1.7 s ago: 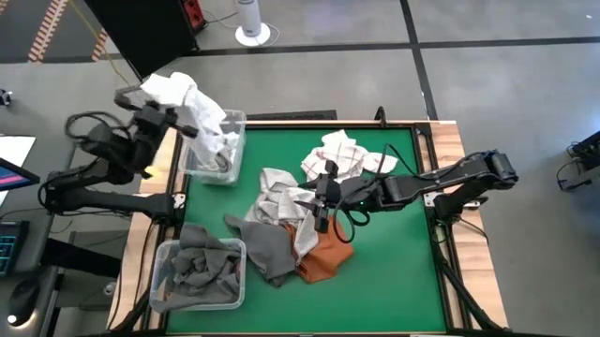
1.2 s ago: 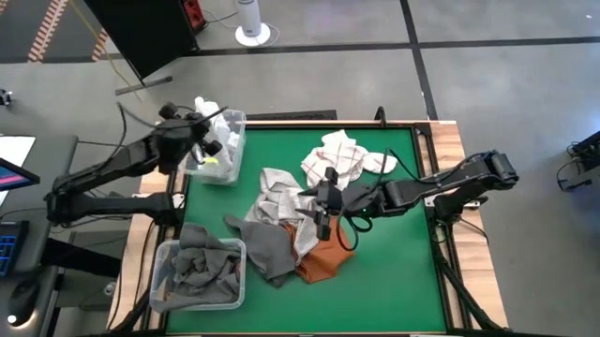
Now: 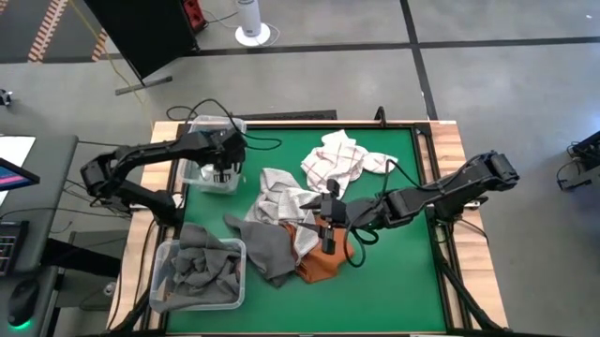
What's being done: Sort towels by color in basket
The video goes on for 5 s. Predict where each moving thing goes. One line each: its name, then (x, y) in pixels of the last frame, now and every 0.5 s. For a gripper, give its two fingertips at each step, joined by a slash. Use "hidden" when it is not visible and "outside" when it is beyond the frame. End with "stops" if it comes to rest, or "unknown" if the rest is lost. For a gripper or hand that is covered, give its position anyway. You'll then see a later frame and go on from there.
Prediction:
white towel with red checks: (341, 160) (341, 160) (341, 160) (335, 159) (329, 158) (320, 159) (301, 176) (297, 177) (288, 167) (257, 134) (223, 114)
robot's left gripper: (225, 160)/(225, 163) (218, 147)/(220, 162) (231, 136)/(236, 153) (245, 156)/(247, 175) (244, 155)/(246, 173) (267, 161)/(267, 179) (288, 158)/(288, 178) (295, 161)/(295, 180) (288, 154)/(289, 155) (249, 109)/(249, 109) (201, 73)/(202, 73)
robot's right gripper: (298, 224)/(300, 208) (299, 223)/(301, 207) (312, 190)/(318, 177) (329, 166)/(335, 155) (327, 172)/(328, 167) (304, 152)/(304, 152) (287, 162)/(288, 161) (270, 162)/(270, 160) (284, 161)/(286, 146) (312, 163)/(317, 148) (316, 187)/(322, 173)

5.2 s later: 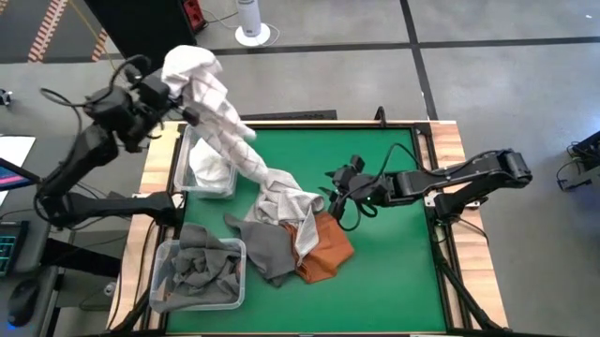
white towel with red checks: (213, 110) (220, 138) (225, 160) (226, 160) (230, 164) (222, 166) (220, 166) stops
robot's left gripper: (188, 70)/(189, 71) (186, 125)/(186, 126) (202, 152)/(202, 153) (211, 160)/(211, 161) (216, 175)/(216, 178) (206, 158)/(209, 172) (219, 140)/(221, 157) (250, 160)/(247, 176) (257, 173)/(250, 188) (250, 179)/(243, 193) (244, 175)/(241, 179)
robot's right gripper: (319, 188)/(325, 175) (317, 186)/(324, 172) (316, 189)/(323, 176) (315, 195)/(321, 181) (314, 195)/(321, 181) (315, 190)/(321, 176) (325, 172)/(332, 159) (323, 174)/(332, 161) (323, 174)/(332, 161) (332, 170)/(342, 158) (334, 172)/(345, 159)

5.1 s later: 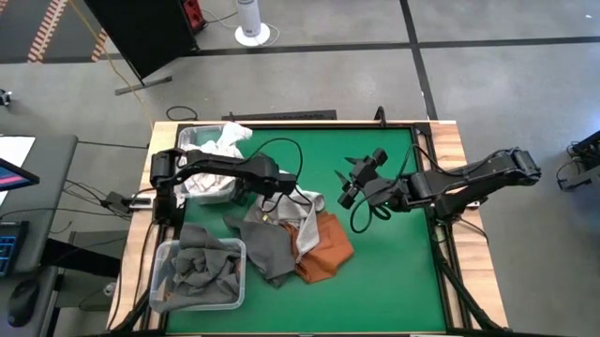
white towel with red checks: (216, 165) (216, 164) (216, 164) (216, 166) (216, 166) (216, 166) (215, 167) (209, 168) (205, 168) stops
robot's left gripper: (243, 177)/(243, 178) (265, 154)/(265, 154) (224, 143)/(224, 143) (202, 162)/(202, 162) (212, 171)/(213, 175) (220, 150)/(224, 162) (245, 138)/(247, 149) (239, 143)/(239, 152) (250, 136)/(250, 136) (225, 135)/(225, 135) (201, 158)/(201, 158)

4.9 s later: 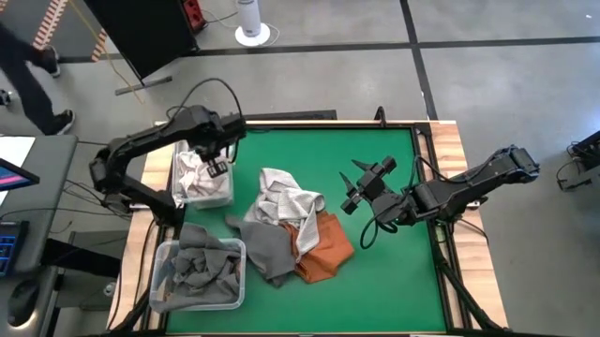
white towel with red checks: (202, 171) (211, 175) (219, 179) (226, 182) (228, 181) stops
clear plastic basket: (203, 168) (210, 171) (217, 173) (222, 175) stops
robot's left gripper: (207, 154)/(207, 154) (193, 167)/(193, 167) (220, 179)/(220, 179) (226, 177)/(225, 182) (220, 155)/(220, 167) (212, 133)/(210, 146) (220, 134)/(209, 142) (215, 106)/(207, 116) (216, 90)/(209, 101) (222, 88)/(221, 102) (224, 94)/(225, 109)
robot's right gripper: (340, 173)/(351, 161) (339, 173)/(351, 161) (339, 173)/(351, 161) (339, 173)/(351, 161) (339, 174)/(351, 161) (339, 173)/(351, 160) (339, 172)/(351, 160) (338, 173)/(350, 160) (333, 176)/(344, 163) (267, 179)/(273, 164) (229, 160)/(237, 146)

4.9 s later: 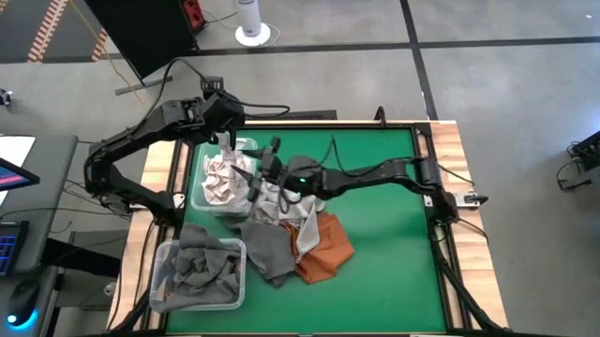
robot's left gripper: (224, 93)/(225, 108) (224, 96)/(225, 110) (212, 86)/(215, 102) (230, 148)/(231, 162) (228, 165)/(230, 174) (223, 182)/(224, 186) (227, 169)/(227, 172) (225, 180)/(225, 183) (214, 159)/(215, 163) (234, 175)/(234, 178) (231, 158)/(232, 162)
robot's right gripper: (233, 165)/(240, 150) (230, 152)/(231, 150) (242, 173)/(242, 173) (241, 175)/(245, 161) (281, 185)/(284, 169) (284, 191)/(287, 175) (295, 183)/(298, 166) (297, 181)/(300, 164) (299, 183)/(303, 167) stops

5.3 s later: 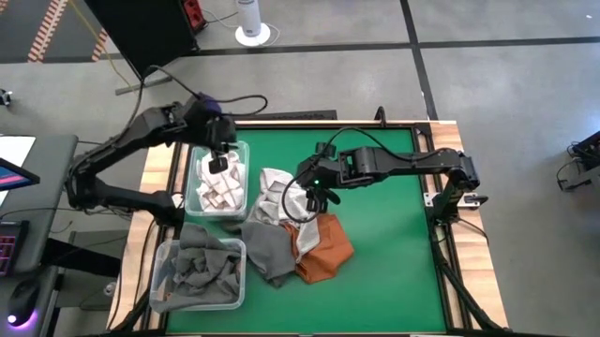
light gray striped towel: (298, 214) (298, 214) (298, 214) (299, 214) (302, 203) (309, 170) (313, 170) (317, 170) (309, 178) (304, 179) (303, 178)
robot's left gripper: (237, 144)/(238, 148) (255, 168)/(255, 171) (267, 193)/(266, 196) (264, 198)/(263, 201) (262, 196)/(262, 198) (277, 171)/(277, 180) (285, 159)/(286, 178) (297, 153)/(298, 171) (317, 173)/(313, 191) (317, 174)/(312, 191) (316, 178)/(315, 179)
robot's right gripper: (303, 188)/(307, 171) (314, 190)/(320, 174) (314, 215)/(320, 200) (305, 205)/(310, 192) (307, 194)/(308, 193) (327, 164)/(327, 163) (336, 167)/(337, 166) (332, 166)/(332, 165) (319, 169)/(319, 168) (307, 169)/(307, 167) (307, 171)/(310, 161)

